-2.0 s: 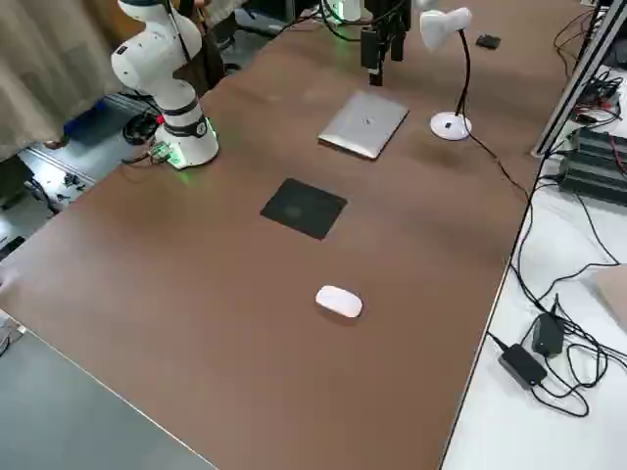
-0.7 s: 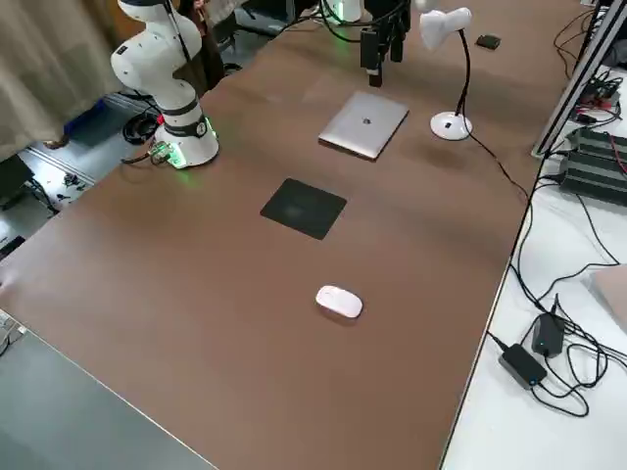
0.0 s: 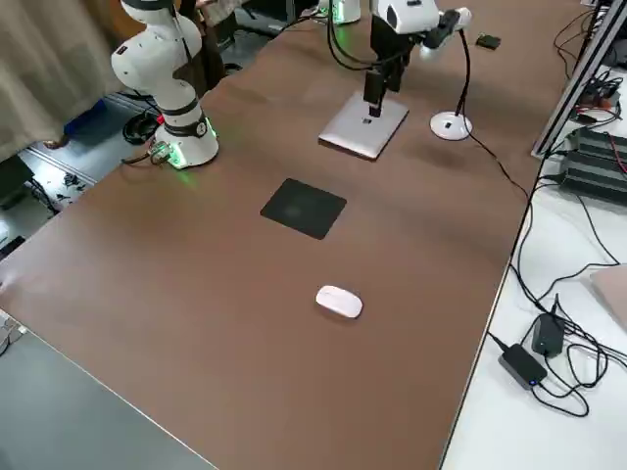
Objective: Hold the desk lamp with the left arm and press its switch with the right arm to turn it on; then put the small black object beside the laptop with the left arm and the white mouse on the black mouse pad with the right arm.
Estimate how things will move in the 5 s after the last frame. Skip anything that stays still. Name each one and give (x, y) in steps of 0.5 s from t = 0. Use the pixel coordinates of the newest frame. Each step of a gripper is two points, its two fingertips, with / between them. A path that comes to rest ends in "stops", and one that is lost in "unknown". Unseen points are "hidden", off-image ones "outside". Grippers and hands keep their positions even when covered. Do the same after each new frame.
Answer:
robot's left gripper: outside outside (448, 29)/(463, 30) (452, 60)/(467, 58) (454, 66)/(468, 64) (451, 82)/(464, 81) (450, 96)/(463, 94) (454, 102)/(465, 100) (458, 108)/(467, 105) (458, 112)/(461, 111) (459, 111)/(462, 110)
robot's right gripper: (375, 114)/(393, 90) (390, 140)/(404, 117) (420, 130)/(427, 121) (444, 116)/(447, 113) (463, 116)/(464, 116) (461, 124)/(461, 124) (456, 124)/(456, 123) (452, 120)/(453, 120) (449, 125)/(450, 125) stops

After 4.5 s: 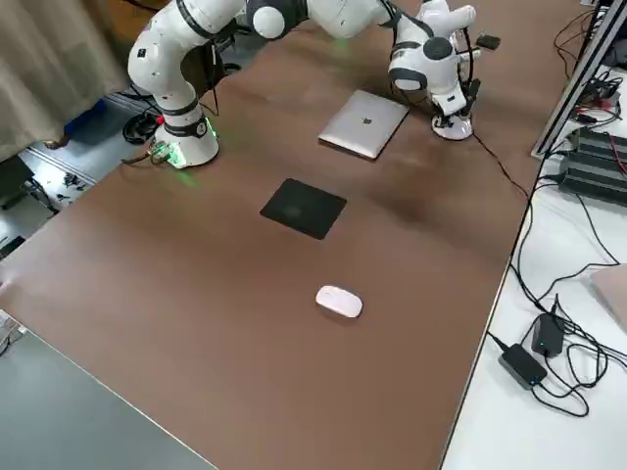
white gooseneck desk lamp: (449, 72) (446, 73) (443, 73) (442, 73) (442, 73) (442, 73) (442, 73) (442, 73) (442, 73) (439, 73) (435, 74)
robot's left gripper: (458, 112)/(461, 111) (459, 111)/(462, 110) (455, 113)/(458, 112) (453, 114)/(456, 113) (453, 114)/(456, 113) (453, 114)/(456, 113) (453, 114)/(456, 113) (453, 114)/(456, 113) (453, 114)/(456, 113) (448, 114)/(461, 109) (443, 110)/(460, 104)
robot's right gripper: (447, 125)/(447, 124) (447, 124)/(447, 124) (448, 125)/(448, 125) (447, 123)/(448, 123) (445, 125)/(445, 125) (444, 124)/(444, 124) (444, 125)/(444, 124) (444, 124)/(444, 124) (444, 128)/(445, 126) (435, 163)/(443, 148) (402, 243)/(414, 218)

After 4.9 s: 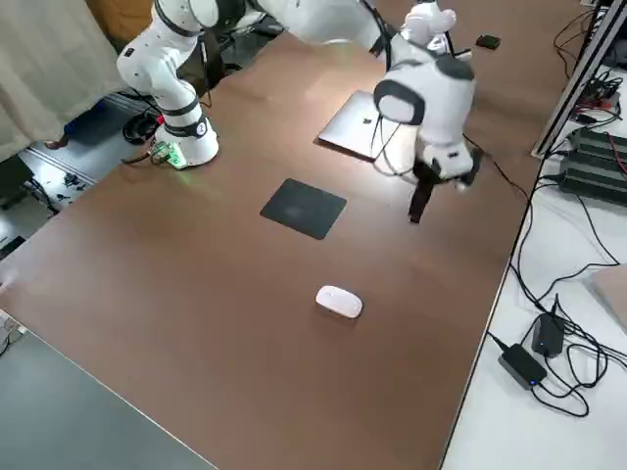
white computer mouse: (339, 302) (339, 302) (339, 302) (339, 302) (342, 289) (343, 267) (337, 220) (315, 214) (307, 212) stops
robot's left gripper: (443, 112)/(460, 105) (440, 103)/(458, 96) (443, 88)/(459, 81) (460, 66)/(474, 58) (486, 33)/(496, 27) (499, 19)/(506, 12) (492, 26)/(498, 18) (486, 38)/(492, 30) (485, 43)/(492, 35) stops
robot's right gripper: (414, 222)/(425, 199) (370, 288)/(382, 259) (339, 314)/(348, 283) (334, 316)/(344, 285) (338, 312)/(344, 291) (344, 281)/(349, 261) (333, 227)/(340, 210) (305, 222)/(313, 207) (303, 221)/(311, 206) (307, 221)/(320, 198) (349, 179)/(362, 150)

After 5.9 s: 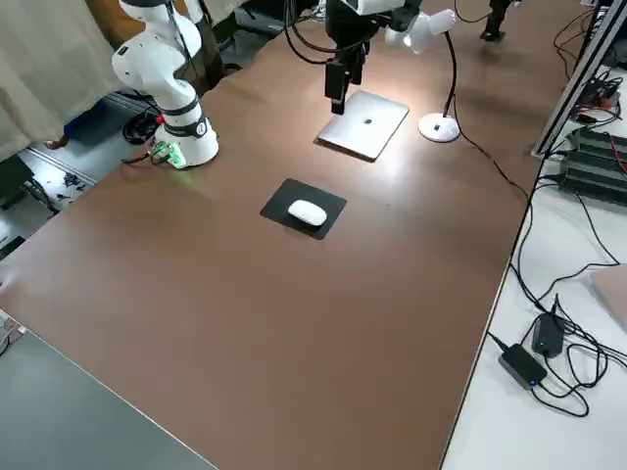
small black box: (493, 36) (464, 49) (441, 61) (425, 71) (410, 82) (404, 86) stops
robot's left gripper: (489, 40)/(495, 34) (463, 48)/(468, 42) (428, 68)/(432, 60) (401, 84)/(405, 76) (401, 89)/(406, 80) (406, 80)/(412, 70) (445, 30)/(450, 20) outside outside outside outside
robot's right gripper: (339, 111)/(355, 84) (353, 131)/(367, 105) (355, 138)/(368, 112) (354, 133)/(368, 107) (353, 134)/(367, 108) (354, 134)/(367, 108) (355, 133)/(368, 108) stops

